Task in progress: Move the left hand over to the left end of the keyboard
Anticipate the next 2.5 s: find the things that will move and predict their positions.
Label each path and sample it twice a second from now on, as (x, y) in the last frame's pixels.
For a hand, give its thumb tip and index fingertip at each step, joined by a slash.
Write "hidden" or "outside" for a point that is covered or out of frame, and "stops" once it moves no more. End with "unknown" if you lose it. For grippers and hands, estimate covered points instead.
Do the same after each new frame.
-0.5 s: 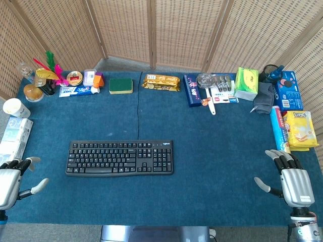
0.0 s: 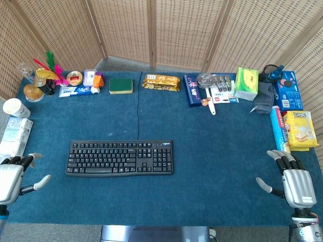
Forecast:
left hand: (50, 176)/(41, 156) (66, 167)/(57, 151) (76, 164)/(67, 154) (80, 165)/(70, 155) stops

